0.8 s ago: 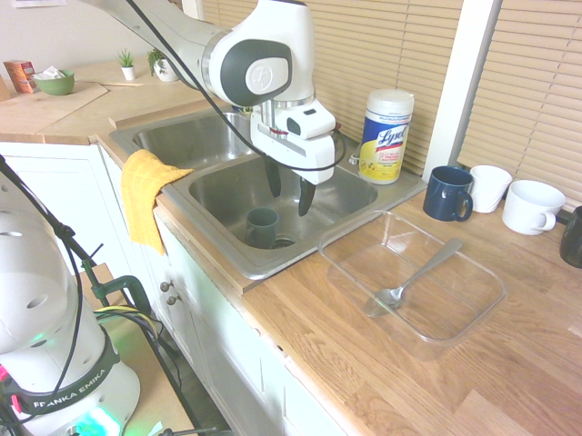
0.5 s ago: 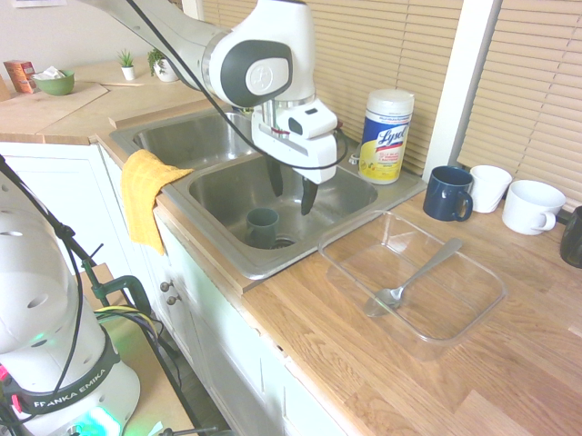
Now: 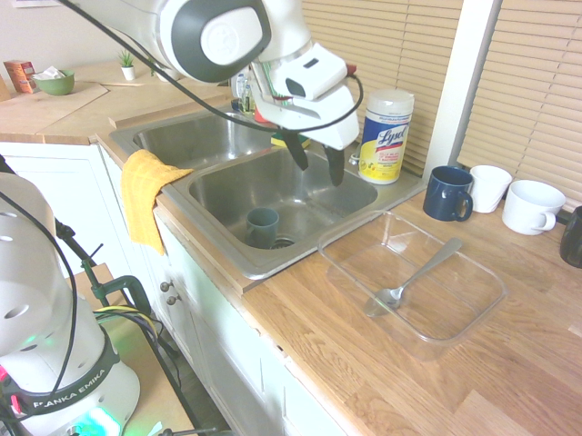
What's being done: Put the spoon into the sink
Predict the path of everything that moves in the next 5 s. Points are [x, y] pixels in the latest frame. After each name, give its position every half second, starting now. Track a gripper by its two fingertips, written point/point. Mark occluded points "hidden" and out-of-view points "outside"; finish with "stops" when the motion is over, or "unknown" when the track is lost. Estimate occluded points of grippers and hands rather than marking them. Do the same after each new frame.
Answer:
metal spoon: [411, 280] [411, 280] [411, 280] [411, 280] [411, 280] [410, 279] [409, 276] [410, 253] [376, 203] [308, 174] [278, 192]
robot gripper: [304, 169]/[336, 185] [339, 193]/[372, 217] [371, 222]/[404, 251] [393, 253]/[424, 285] [397, 270]/[418, 294] [396, 282]/[404, 293] [399, 285]/[403, 291] [400, 262]/[404, 267] [368, 207]/[372, 212] [302, 176]/[307, 181] [274, 194]/[280, 198]

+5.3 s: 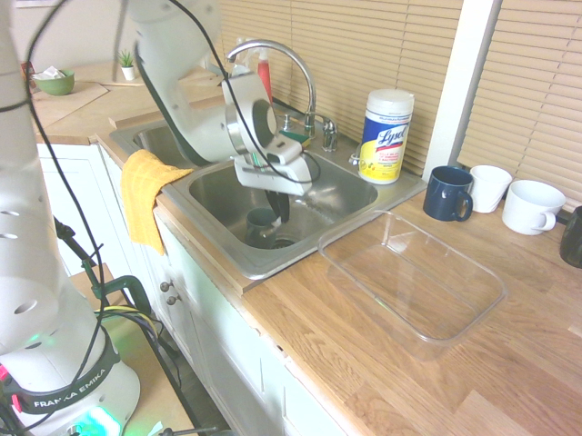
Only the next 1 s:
metal spoon: [286, 217] [290, 240] hidden
robot gripper: [280, 219]/[286, 223] [283, 244]/[288, 247] [282, 258]/[287, 262]

